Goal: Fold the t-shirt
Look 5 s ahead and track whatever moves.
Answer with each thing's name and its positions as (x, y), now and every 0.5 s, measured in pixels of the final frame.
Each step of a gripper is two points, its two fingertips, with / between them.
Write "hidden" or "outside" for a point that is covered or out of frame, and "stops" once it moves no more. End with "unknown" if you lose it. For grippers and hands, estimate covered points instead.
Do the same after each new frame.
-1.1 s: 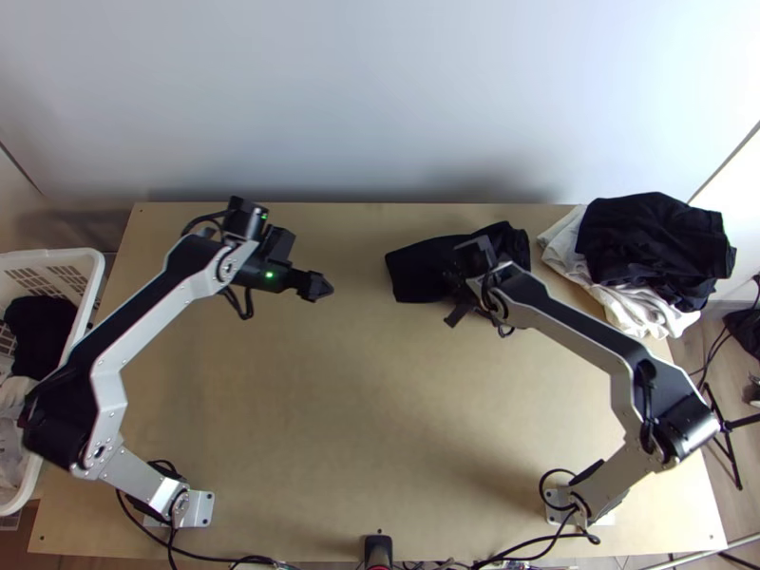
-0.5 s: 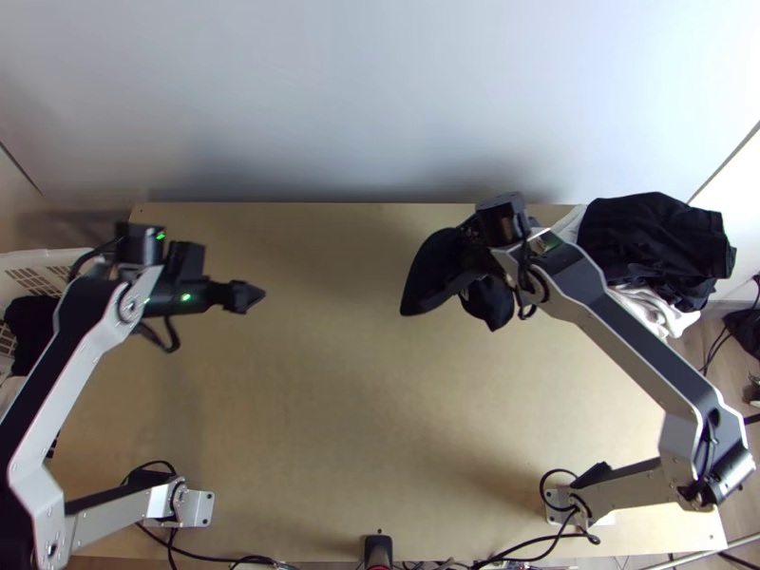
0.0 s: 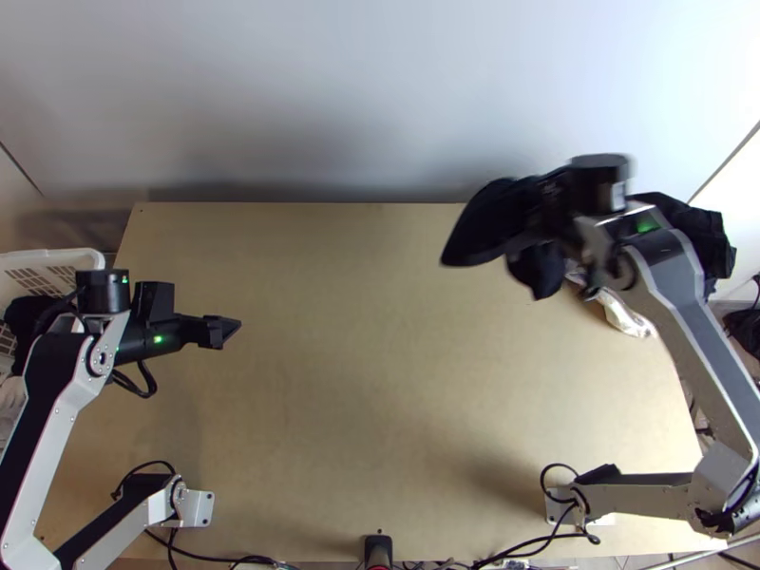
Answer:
folded black t-shirt: (513, 230) (660, 197) (724, 170) (691, 199) (671, 218) (670, 221) (670, 223) (670, 223) (669, 224) (655, 238) (645, 246)
robot's left gripper: (206, 324)/(241, 327) (206, 333)/(241, 336) (208, 343)/(242, 346) (200, 345)/(235, 349) (201, 344)/(236, 348) (203, 347)/(237, 352) (203, 352)/(238, 356) (204, 355)/(239, 360) (204, 362)/(239, 367) (202, 368)/(237, 372) (201, 369)/(236, 372)
robot's right gripper: (539, 200)/(543, 199) (694, 159)/(699, 158) outside (715, 163)/(719, 163) (672, 239)/(675, 239) (644, 267)/(687, 261) (652, 245)/(700, 240) (660, 231)/(710, 229) (650, 185)/(697, 188) (612, 239)/(649, 246) (595, 261)/(633, 267)

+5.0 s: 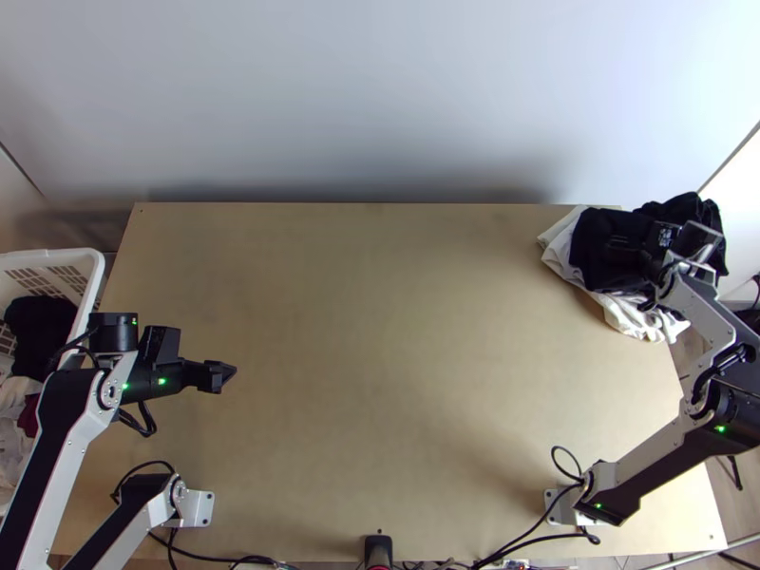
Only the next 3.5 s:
robot's left gripper: (201, 369)/(236, 372) (201, 370)/(236, 374) (203, 373)/(238, 379) (198, 370)/(234, 378) (188, 354)/(227, 365) (171, 338)/(215, 346) (175, 351)/(219, 359) (176, 351)/(220, 359)
robot's right gripper: (595, 261)/(633, 267) (589, 271)/(628, 278) (606, 242)/(649, 247) (628, 209)/(677, 217) (580, 267)/(633, 266) (577, 329)/(631, 330) (567, 344)/(618, 346) (562, 347)/(611, 350)

